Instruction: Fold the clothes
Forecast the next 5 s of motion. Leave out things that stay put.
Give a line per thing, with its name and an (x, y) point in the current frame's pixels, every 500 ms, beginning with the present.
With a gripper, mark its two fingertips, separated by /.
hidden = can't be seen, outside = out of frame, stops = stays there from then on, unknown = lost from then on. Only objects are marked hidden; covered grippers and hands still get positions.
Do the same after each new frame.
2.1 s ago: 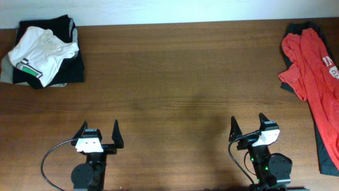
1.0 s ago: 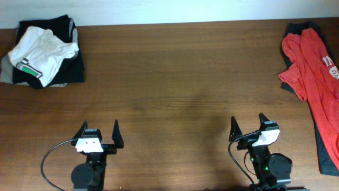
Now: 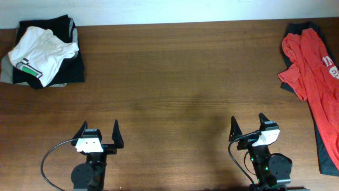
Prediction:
robot's right gripper: (233, 117)/(260, 114) (233, 117)/(260, 114) (233, 117)/(260, 114) (225, 122)/(246, 110) (263, 44)/(290, 52) (326, 81)/outside (328, 95)/outside (332, 93)/outside (335, 91)/outside (338, 91)/outside (336, 94)/outside

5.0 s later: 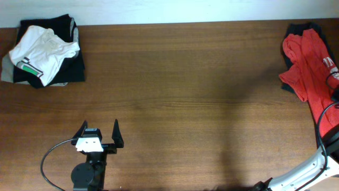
red printed T-shirt: (318, 85) (301, 87) (239, 93) (199, 106) (199, 106) (199, 106) (199, 106) (175, 108) (159, 109) (159, 109) (179, 104)
robot's left gripper: (86, 122)/(114, 120) (86, 122)/(114, 120) (86, 122)/(114, 120) (86, 122)/(114, 120) (113, 119)/(137, 128) (111, 116)/(134, 109) (105, 129)/(128, 120) (102, 114)/(102, 114) (77, 124)/(77, 124) (85, 119)/(85, 119) (86, 119)/(86, 119)
robot's right gripper: (336, 94)/outside (336, 76)/(336, 76) (150, 61)/(150, 61) (193, 62)/(217, 64) (208, 104)/(231, 110) (207, 108)/(230, 115) (207, 108)/(230, 115) (202, 112)/(226, 118) (194, 100)/(215, 103) (212, 88)/(225, 92) (230, 54)/(230, 54)

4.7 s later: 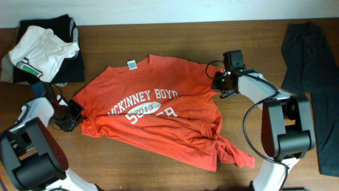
red printed T-shirt: (159, 109) (192, 101) (191, 103) (191, 103) (191, 103) (191, 102) (189, 99) (186, 97) (186, 97) (187, 95) (188, 93)
robot's left gripper: (85, 119)/(85, 119) (104, 105)/(104, 105) (113, 101)/(113, 101) (112, 103)/(113, 103) stops
robot's right gripper: (218, 86)/(218, 86) (263, 9)/(276, 17) (247, 45)/(275, 58) (194, 147)/(217, 155) (199, 170)/(215, 177) (205, 168)/(211, 171) (220, 145)/(220, 146) (221, 129)/(243, 141) (215, 140)/(231, 148) (221, 110)/(221, 110) (217, 100)/(240, 110)

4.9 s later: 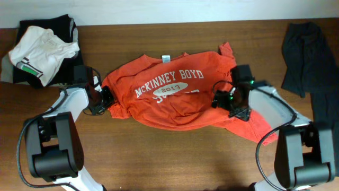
red printed T-shirt: (188, 93) (188, 93) (188, 93) (188, 93) (188, 93) (188, 93) (188, 92) (188, 92) (186, 92) (184, 90) (129, 125)
robot's left gripper: (112, 104)/(113, 102) (112, 104)/(114, 102) (112, 103)/(113, 103) (112, 103)/(113, 103) (112, 103)/(113, 103) (112, 103)/(113, 103) (112, 103)/(113, 103) (112, 103)/(113, 103) (112, 103)/(113, 103) (109, 102)/(109, 102) (62, 100)/(62, 100)
robot's right gripper: (214, 106)/(235, 115) (219, 111)/(234, 118) (224, 110)/(224, 110) (224, 98)/(241, 102) (231, 106)/(231, 106) (225, 93)/(225, 94) (222, 91)/(241, 98) (221, 114)/(233, 119) (226, 115)/(227, 115) (235, 106)/(236, 106) (270, 113)/(273, 114)

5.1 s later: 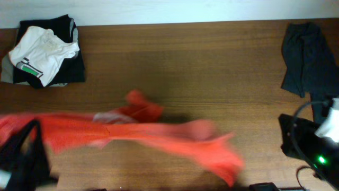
red printed T-shirt: (114, 135) (71, 162) (102, 141) (117, 132) (132, 124) (147, 116) (147, 116) (146, 117) (162, 95) (173, 82) (172, 83)
robot's left gripper: (38, 116)/(38, 116) (42, 112)/(42, 112) (116, 55)/(116, 55) (127, 28)/(127, 28) (110, 48)/(110, 48) (79, 55)/(79, 55) (82, 64)/(82, 64) (83, 64)/(83, 64) (83, 63)/(83, 63) (92, 71)/(92, 71) (93, 74)/(93, 74)
robot's right gripper: (280, 115)/(283, 116) (253, 110)/(261, 112) (223, 99)/(236, 103) (222, 98)/(236, 102) (194, 112)/(211, 112) (183, 120)/(204, 124) (186, 120)/(208, 125) (192, 122)/(207, 125) (206, 76)/(206, 76) (213, 66)/(234, 78) (179, 125)/(203, 119)

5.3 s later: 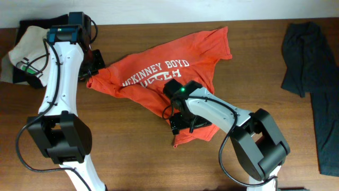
red printed T-shirt: (172, 83) (172, 83) (180, 78) (180, 78) (180, 78) (180, 78) (173, 80) (159, 103) (161, 120) (158, 103) (158, 103)
robot's left gripper: (93, 75)/(93, 75) (93, 75)/(93, 75) (93, 73)/(93, 73) (93, 72)/(93, 72) (93, 73)/(93, 73) (93, 73)/(93, 73) (82, 59)/(82, 59) (0, 106)/(0, 106) (51, 15)/(51, 15) (87, 43)/(108, 34) (60, 63)/(89, 51)
robot's right gripper: (179, 132)/(202, 125) (192, 127)/(192, 127) (215, 68)/(232, 73) (195, 87)/(218, 87) (203, 93)/(219, 89) (210, 88)/(211, 88) (227, 74)/(227, 74) (297, 96)/(298, 96) (277, 23)/(278, 23) (228, 49)/(251, 55) (231, 61)/(259, 70)

